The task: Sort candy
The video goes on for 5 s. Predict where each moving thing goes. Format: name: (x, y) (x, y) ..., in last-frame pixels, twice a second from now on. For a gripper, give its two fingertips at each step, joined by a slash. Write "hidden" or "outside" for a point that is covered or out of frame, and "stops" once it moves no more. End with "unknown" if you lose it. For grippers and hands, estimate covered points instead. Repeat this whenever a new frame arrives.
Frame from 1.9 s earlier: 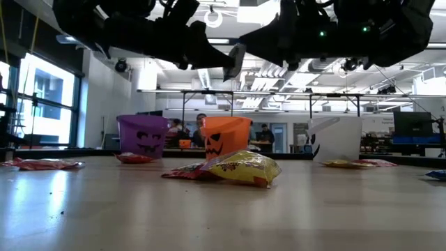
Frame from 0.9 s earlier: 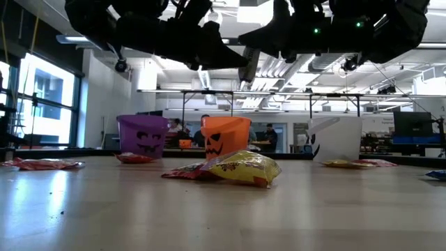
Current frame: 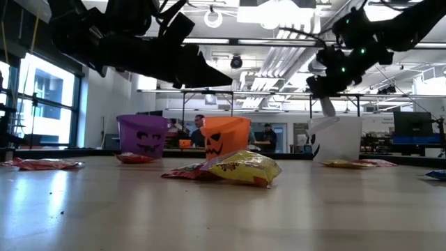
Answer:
red candy packet: (43, 165) (43, 165) (43, 165) (43, 165) (43, 165) (70, 149) (104, 129) (135, 109) (151, 93) hidden hidden
robot's left gripper: (225, 82)/(231, 82) (224, 88)/(229, 89) (195, 88)/(194, 90) (122, 122)/(119, 123) (74, 137)/(70, 137) (58, 159)/(42, 164) (56, 161)/(50, 163) (146, 100)/(146, 100) (151, 98)/(151, 98) (143, 125)/(143, 125) (153, 108)/(156, 110)
robot's right gripper: (313, 98)/(313, 98) (321, 122)/(323, 122) (319, 100)/(326, 97) (306, 79)/(307, 79) (294, 73)/(294, 73) stops

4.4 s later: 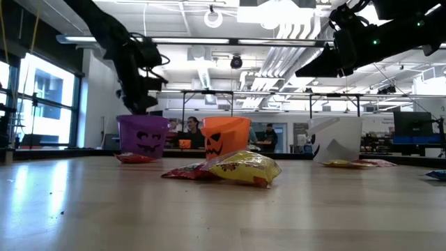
yellow candy packet: (242, 169) (242, 169) (242, 169) (240, 166) (230, 150) (220, 134) (226, 102) (227, 106) hidden hidden hidden
robot's left gripper: (143, 122)/(143, 122) (151, 113)/(153, 114) (164, 97)/(166, 98) (167, 85)/(166, 84) (166, 85)/(164, 83) (166, 86)/(164, 84) (169, 86)/(168, 84) (169, 85)/(168, 83) (169, 84)/(167, 82) (168, 83)/(166, 81) (166, 89)/(162, 88)
robot's right gripper: (296, 74)/(296, 74) (296, 74)/(296, 74) (292, 85)/(292, 85) (265, 119)/(255, 124) (246, 155)/(235, 162) (234, 121)/(233, 122) (230, 67)/(230, 67) (236, 96)/(236, 96) (228, 123)/(228, 123) (228, 97)/(230, 96) (250, 107)/(250, 107)

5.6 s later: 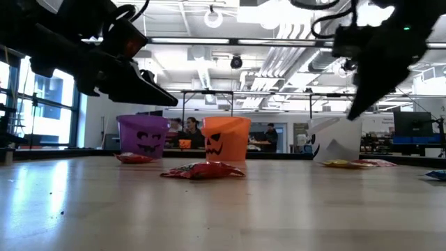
red M&M's packet: hidden hidden hidden hidden hidden hidden hidden hidden (247, 120) (225, 148) (211, 165)
robot's left gripper: (176, 103)/(172, 103) (177, 102)/(172, 102) (176, 103)/(172, 102) (176, 103)/(172, 102) (176, 103)/(172, 102) (176, 104)/(171, 103) (176, 104)/(171, 104) (177, 106)/(175, 102) (180, 94)/(178, 90) (182, 83)/(179, 78) (186, 146)/(177, 156)
robot's right gripper: (349, 117)/(349, 118) outside outside outside outside outside outside outside (263, 100)/(263, 100) (232, 81)/(232, 81) (239, 118)/(242, 117)

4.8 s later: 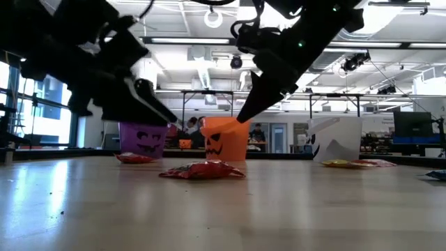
red M&M's packet: (211, 165) (210, 164) (206, 162) (200, 165) (200, 165) (203, 164) (202, 158) (200, 152) (196, 150) (189, 143) (177, 111)
robot's left gripper: (175, 118)/(166, 122) (198, 164)/(190, 177) (188, 176)/(187, 177) (181, 142)/(181, 142) (181, 143)/(179, 146) (187, 159)/(184, 166) (181, 165)/(181, 165) (186, 143)/(186, 143) (187, 138)/(187, 138) (194, 133)/(194, 133) (182, 110)/(181, 110)
robot's right gripper: (241, 119)/(242, 119) (241, 119)/(243, 118) (241, 119)/(243, 117) (242, 120)/(244, 118) (242, 119)/(244, 117) (239, 117)/(241, 115) (238, 116)/(240, 114) (234, 128)/(235, 124) (207, 147)/(211, 136) (206, 143)/(206, 142) (199, 133)/(199, 133)

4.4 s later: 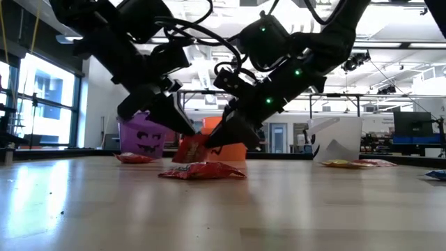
red M&M's packet: (192, 150) (180, 117) (168, 85) (158, 90) (154, 108) (156, 120) hidden hidden hidden hidden hidden
robot's left gripper: (192, 135)/(192, 135) (190, 120)/(189, 121) (147, 74)/(143, 72) (128, 69)/(123, 68) (127, 69)/(122, 68) (127, 69)/(122, 68) (127, 69)/(122, 68) (132, 77)/(129, 77) (151, 115)/(151, 115) (168, 150)/(156, 153) (189, 172)/(173, 178)
robot's right gripper: (206, 145)/(207, 142) (203, 139)/(203, 139) (178, 84)/(178, 84) (160, 84)/(160, 84) (157, 107)/(157, 107) (153, 105)/(161, 106) (169, 97)/(169, 97) (233, 93)/(233, 93) (335, 118)/(335, 118) (362, 121)/(362, 121) (354, 119)/(354, 119)

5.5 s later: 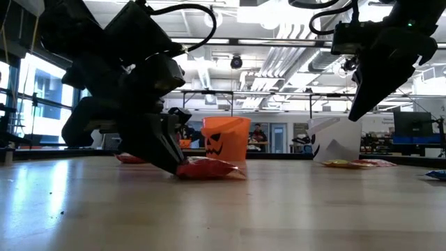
red Skittles packet: (206, 168) (199, 102) (162, 112) (140, 117) hidden hidden hidden hidden hidden hidden hidden
yellow candy packet: (346, 164) (346, 164) (346, 164) (346, 164) (346, 164) (346, 164) (346, 164) (345, 164) (344, 164) (329, 154) (291, 128)
robot's left gripper: (183, 174)/(183, 174) (185, 108)/(185, 108) (138, 93)/(138, 93) (136, 119)/(137, 119) (142, 107)/(146, 110) (152, 94)/(155, 95) (154, 85)/(154, 85) (147, 87)/(145, 86) (141, 92)/(138, 90) stops
robot's right gripper: (352, 118)/(352, 118) (349, 117)/(349, 117) (341, 115)/(341, 115) (339, 114)/(339, 114) (340, 117)/(340, 117) (349, 151)/(349, 150) (340, 169)/(343, 160) (341, 168)/(341, 168) (340, 159)/(346, 159) (342, 169)/(356, 167) (310, 140)/(311, 139)

